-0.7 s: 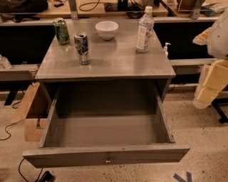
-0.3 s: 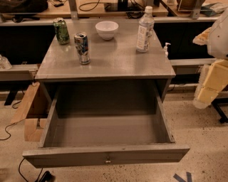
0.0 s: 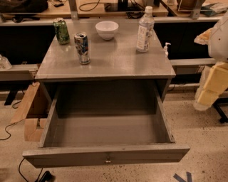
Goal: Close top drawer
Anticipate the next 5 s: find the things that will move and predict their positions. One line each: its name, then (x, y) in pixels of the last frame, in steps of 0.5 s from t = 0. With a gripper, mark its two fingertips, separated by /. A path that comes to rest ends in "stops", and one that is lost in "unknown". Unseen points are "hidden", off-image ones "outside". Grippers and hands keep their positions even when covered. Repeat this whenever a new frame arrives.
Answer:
gray top drawer: (107, 124) (107, 124) (107, 124) (107, 124) (107, 124) (107, 124) (107, 123) (107, 120) (108, 115) (108, 111) (108, 102)
robot gripper with yellow fingers: (195, 41)/(197, 108) (193, 80)/(192, 133) (184, 124)/(183, 149) (176, 156)/(175, 159) (176, 157)/(175, 160) (166, 165)/(166, 168) (159, 160)/(159, 164) (156, 156)/(156, 159) (155, 152)/(154, 155) (151, 144)/(151, 148) (147, 134)/(147, 136)

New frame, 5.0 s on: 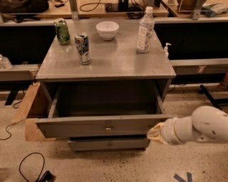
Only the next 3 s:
gray top drawer: (108, 102) (107, 98) (108, 93) (108, 89) (108, 85) stops
robot gripper with yellow fingers: (147, 134)/(147, 136) (142, 127)/(142, 130) (139, 121)/(139, 124) (138, 114)/(138, 117) (136, 107)/(136, 109) (138, 107)/(138, 109) (144, 106)/(144, 109)

